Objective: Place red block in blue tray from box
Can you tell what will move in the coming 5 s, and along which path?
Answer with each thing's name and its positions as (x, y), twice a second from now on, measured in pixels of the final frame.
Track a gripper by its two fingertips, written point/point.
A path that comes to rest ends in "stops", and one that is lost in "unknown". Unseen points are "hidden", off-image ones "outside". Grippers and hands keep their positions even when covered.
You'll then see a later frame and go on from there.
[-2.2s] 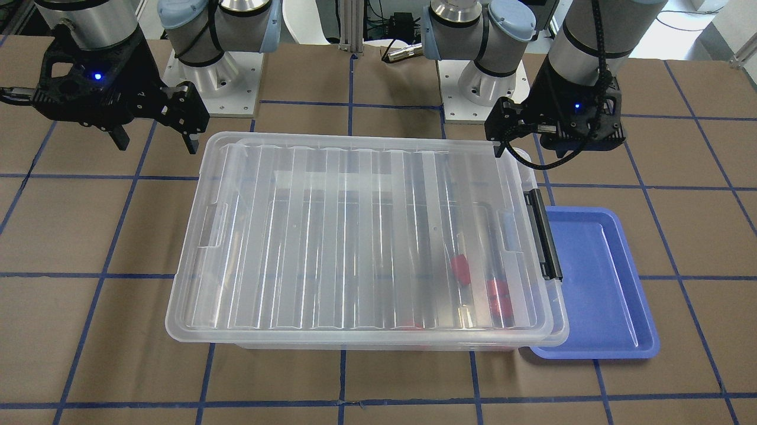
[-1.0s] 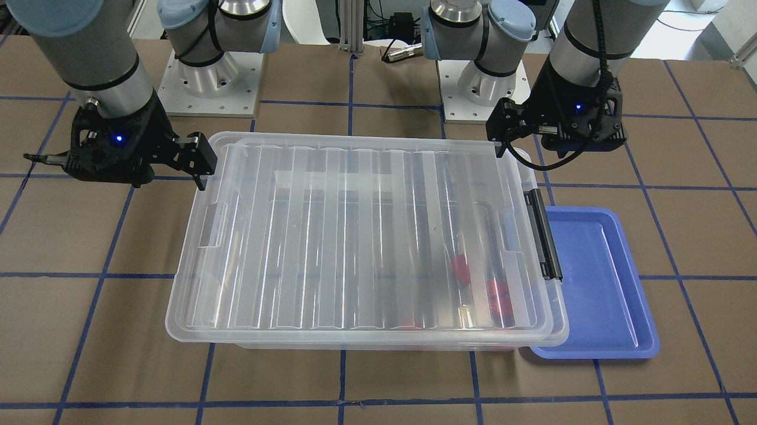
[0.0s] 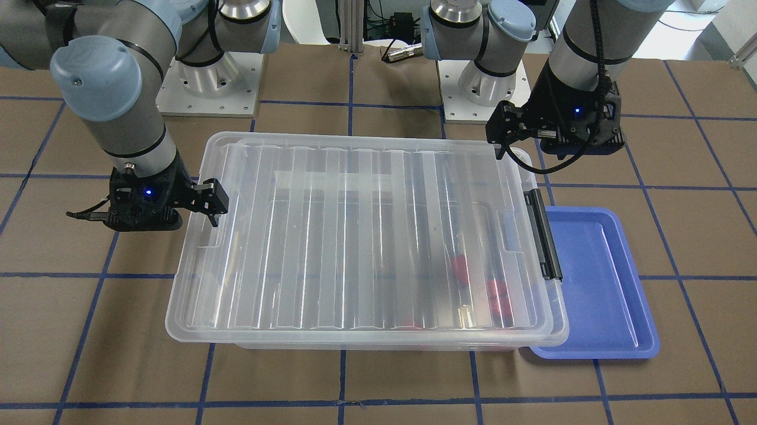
clear plastic box lid: (360, 237) (360, 237) (338, 237) (314, 236) (281, 234) (259, 233) (239, 231) (221, 230) stops
robot's left gripper: (556, 155)/(500, 154) (555, 155)/(499, 155) (555, 155)/(500, 155) (556, 155)/(500, 155) (557, 155)/(501, 154) (557, 159)/(502, 159) (558, 180)/(503, 181) (542, 207)/(491, 210) (525, 224)/(479, 228) (505, 240)/(462, 244) (493, 245)/(452, 249)
robot's right gripper: (213, 222)/(160, 224) (210, 227)/(156, 230) (183, 231)/(129, 234) (149, 230)/(93, 234) (120, 228)/(62, 232) (97, 223)/(38, 230) (70, 217)/(10, 225) (64, 215)/(4, 222) (43, 188)/outside (20, 123)/outside (81, 134)/(13, 131)

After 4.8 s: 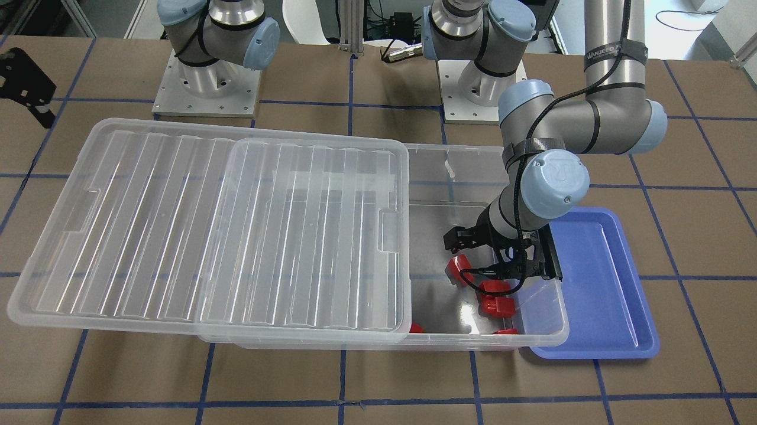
red block: (460, 269) (464, 272) (469, 275) (473, 279) (504, 273) (536, 267) (564, 268) (590, 278) (605, 288) (590, 296) (583, 298)
robot's left gripper: (497, 243)/(455, 247) (488, 248)/(449, 252) (485, 257)/(448, 261) (475, 266)/(457, 268) (481, 272)/(465, 275) (510, 253)/(492, 256) (599, 253)/(580, 256) (631, 266)/(613, 267) (605, 280)/(589, 281) (590, 288)/(574, 288) (585, 291)/(570, 291)
robot's right gripper: (49, 125)/outside (157, 162)/(92, 156) (178, 176)/(113, 170) (179, 176)/(114, 170) (179, 175)/(114, 169) (178, 174)/(113, 168) (176, 174)/(110, 168) (70, 147)/outside outside (14, 179)/outside (38, 191)/outside

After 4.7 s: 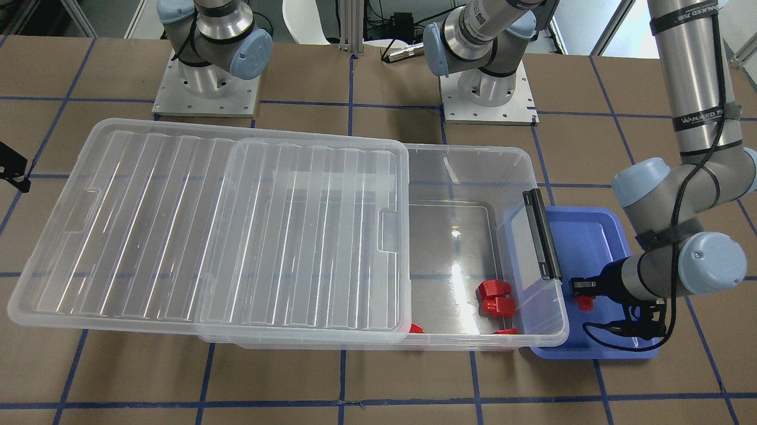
clear plastic box lid: (221, 230) (221, 230) (223, 230) (245, 231) (267, 232) (301, 235) (338, 237) (351, 237) (360, 237) stops
robot's left gripper: (587, 290)/(572, 290) (584, 291)/(569, 291) (592, 290)/(568, 290) (609, 289)/(568, 289) (620, 287)/(576, 287) (617, 286)/(574, 285) (615, 285)/(572, 284) (629, 276)/(583, 276) (639, 241)/(585, 240) (586, 182)/(529, 183) (550, 160)/(494, 158)
robot's right gripper: (24, 187)/outside (49, 191)/outside (60, 194)/(9, 197) (75, 196)/(25, 199) (103, 201)/(52, 205) (142, 208)/(91, 212) (168, 214)/(117, 217) (187, 216)/(135, 219) (174, 221)/(119, 225) (137, 187)/(71, 190) (156, 161)/(89, 163)

